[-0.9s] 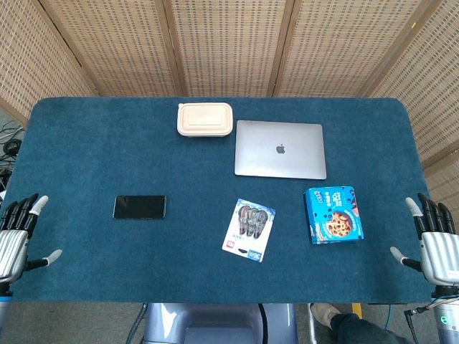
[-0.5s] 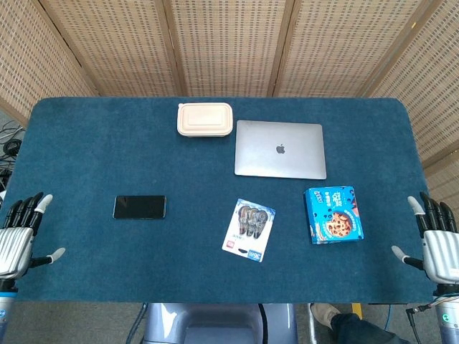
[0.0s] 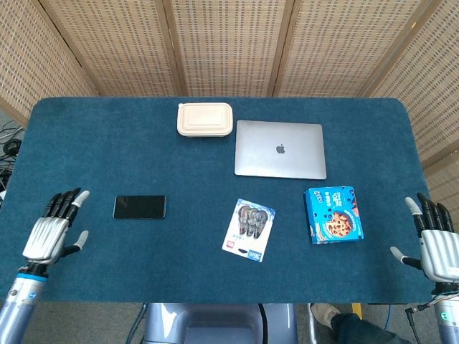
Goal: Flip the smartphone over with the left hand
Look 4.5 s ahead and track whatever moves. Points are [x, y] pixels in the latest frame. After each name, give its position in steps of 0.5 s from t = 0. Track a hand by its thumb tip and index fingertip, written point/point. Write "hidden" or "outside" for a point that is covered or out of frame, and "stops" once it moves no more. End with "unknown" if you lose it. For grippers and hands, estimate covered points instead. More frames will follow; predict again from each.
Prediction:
light blue smartphone: [140, 207] [140, 207] [140, 207] [140, 206] [141, 205] [141, 202] [141, 196] [141, 178] stops
left robot hand: [87, 232]/[88, 192] [127, 223]/[133, 188] [135, 222]/[139, 188] [140, 220]/[143, 187] [141, 219]/[144, 186] [141, 215]/[146, 192] [141, 204]/[146, 192] [136, 173]/[140, 164] [128, 171]/[125, 129] [84, 201]/[70, 148]

